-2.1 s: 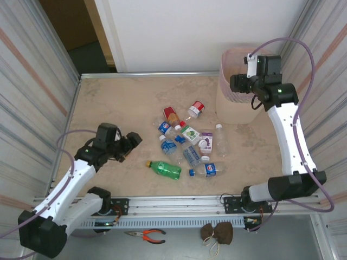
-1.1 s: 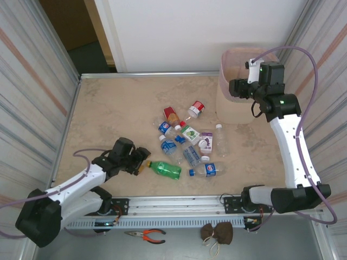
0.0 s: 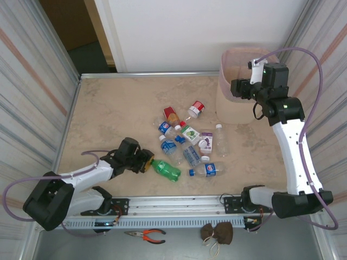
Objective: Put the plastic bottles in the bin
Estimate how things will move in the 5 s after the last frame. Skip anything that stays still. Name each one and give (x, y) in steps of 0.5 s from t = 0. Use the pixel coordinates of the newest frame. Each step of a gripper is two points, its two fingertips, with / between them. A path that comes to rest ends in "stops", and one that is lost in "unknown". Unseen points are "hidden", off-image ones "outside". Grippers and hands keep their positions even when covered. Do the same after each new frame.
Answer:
green soda bottle with yellow cap: (165, 170) (165, 168) (160, 153) (158, 138) (159, 129) (160, 123) (160, 122) (161, 120) (181, 103) (231, 70) (245, 63)
robot's left gripper: (150, 164)/(154, 157) (150, 162)/(152, 157) (142, 148)/(144, 144) (146, 120)/(149, 120) (148, 108)/(151, 111) (149, 103)/(151, 106) (150, 102)/(152, 105) (149, 100)/(153, 105) (143, 98)/(149, 104) stops
robot's right gripper: (235, 82)/(252, 81) (236, 82)/(252, 81) (232, 83)/(248, 81) (201, 98)/(212, 90) (172, 126)/(179, 110) (155, 129)/(163, 114) (153, 125)/(160, 113) (154, 124)/(160, 113) (171, 107)/(179, 99) (226, 65)/(236, 69) (250, 54)/(252, 66)

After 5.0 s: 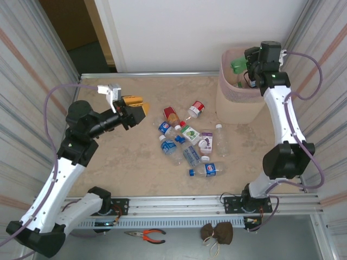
green soda bottle with yellow cap: (245, 63) (241, 64) (240, 69) (239, 75) (238, 80) stops
water bottle with blue label and white cap: (171, 151) (171, 151) (171, 151) (171, 151) (171, 151) (171, 151) (171, 151) (171, 151) (170, 151) (169, 150) (165, 141)
robot's left gripper: (143, 99)/(149, 105) (142, 102)/(148, 108) (142, 103)/(148, 108) (142, 103)/(149, 107) (147, 112)/(154, 111) (152, 128)/(160, 124) (157, 137)/(164, 133) (158, 140)/(165, 136) (160, 142)/(165, 138) (160, 140)/(164, 137) (157, 125)/(160, 123)
robot's right gripper: (250, 54)/(253, 66) (248, 60)/(246, 72) (244, 63)/(241, 78) (253, 56)/(248, 73) (254, 56)/(253, 74) (266, 62)/(266, 81) (269, 67)/(270, 85) (271, 67)/(271, 85) (271, 66)/(272, 85) (274, 66)/(274, 85) (266, 65)/(271, 79)

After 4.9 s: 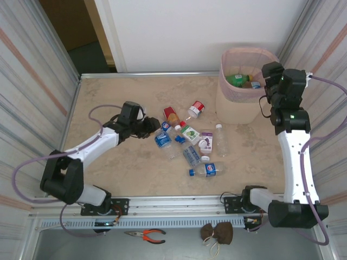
water bottle with blue label and white cap: (165, 143) (163, 134) (163, 131) (162, 129) (162, 127) (169, 118) (188, 100) (220, 83) (252, 66) (259, 74) hidden
robot's left gripper: (157, 130)/(161, 127) (157, 113)/(160, 112) (159, 107)/(161, 109) (157, 105)/(159, 108) (157, 105)/(159, 108) (154, 103)/(158, 109) (146, 101)/(152, 109) stops
robot's right gripper: (270, 67)/(273, 83) (239, 63)/(248, 67) (189, 100)/(198, 89) (160, 128)/(168, 113) (154, 130)/(160, 119) (156, 127)/(162, 117) (181, 102)/(190, 96) (232, 61)/(243, 63) (252, 56)/(263, 59) (253, 74)/(264, 76) (250, 84)/(262, 85)

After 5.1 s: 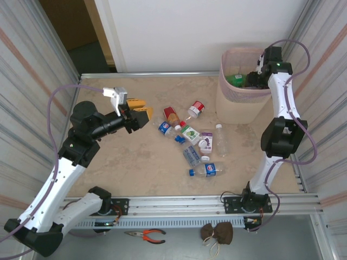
square clear bottle with lime label: (192, 135) (192, 135) (192, 135) (192, 135) (192, 135) (192, 135) (192, 135) (193, 134) (194, 130) (186, 138) (181, 146)
robot's left gripper: (145, 103)/(152, 110) (144, 102)/(152, 109) (147, 101)/(154, 107) (147, 103)/(155, 106) (146, 109)/(154, 112) (148, 111)/(156, 113) (149, 112)/(157, 113) (149, 113)/(157, 114) (149, 113)/(157, 114) (152, 108)/(159, 113) (159, 125)/(164, 134)
robot's right gripper: (249, 85)/(263, 86) (251, 78)/(267, 80) (250, 71)/(267, 72) (217, 98)/(233, 95) (203, 137)/(215, 131) (199, 146)/(210, 139) (198, 149)/(208, 142) (198, 148)/(205, 142) (200, 144)/(206, 140) (200, 145)/(203, 137) (200, 149)/(198, 141)

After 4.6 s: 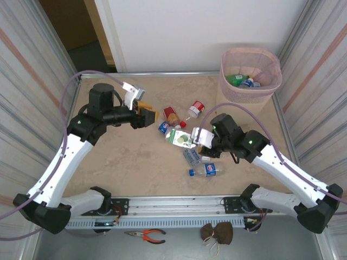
square clear bottle with lime label: (183, 140) (181, 147) (180, 148) (180, 148) (182, 139) (182, 124) (179, 113) (178, 114) (180, 114) (184, 110) (223, 76)
robot's left gripper: (153, 109)/(159, 115) (163, 131)/(167, 140) (171, 147)/(175, 157) (172, 154)/(173, 161) (174, 151)/(175, 158) (177, 128)/(179, 136) (179, 121)/(177, 132) (180, 121)/(178, 133) (181, 122)/(179, 134) (172, 114)/(172, 134) (157, 115)/(162, 134)
robot's right gripper: (200, 148)/(202, 140) (199, 147)/(197, 139) (196, 143)/(193, 135) (196, 144)/(193, 136) (198, 145)/(198, 126) (195, 133)/(208, 114) (188, 125)/(194, 103) (181, 121)/(184, 104) (182, 119)/(184, 108) (185, 115)/(188, 105) (223, 75)/(231, 72)

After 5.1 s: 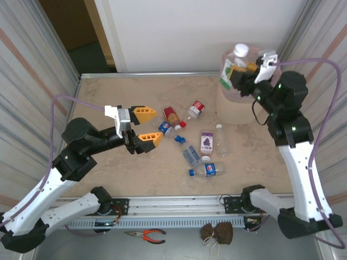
square clear bottle with lime label: (233, 68) (255, 63) (249, 61) (248, 66) (246, 71) (245, 74) stops
robot's left gripper: (157, 114)/(162, 134) (158, 115)/(163, 134) (160, 115)/(165, 134) (161, 116)/(166, 134) (161, 117)/(166, 135) (161, 116)/(166, 134) (164, 113)/(171, 129) (158, 107)/(168, 118) (138, 110)/(149, 114) (128, 114)/(139, 117) (126, 117)/(137, 120)
robot's right gripper: (234, 67)/(242, 65) (259, 57)/(264, 61) (255, 57)/(255, 64) (247, 65)/(247, 72) (250, 67)/(249, 79) (263, 58)/(263, 73) (253, 62)/(259, 73) (226, 83)/(240, 85) (195, 117)/(208, 113) (182, 135)/(193, 129) (177, 140)/(186, 135)

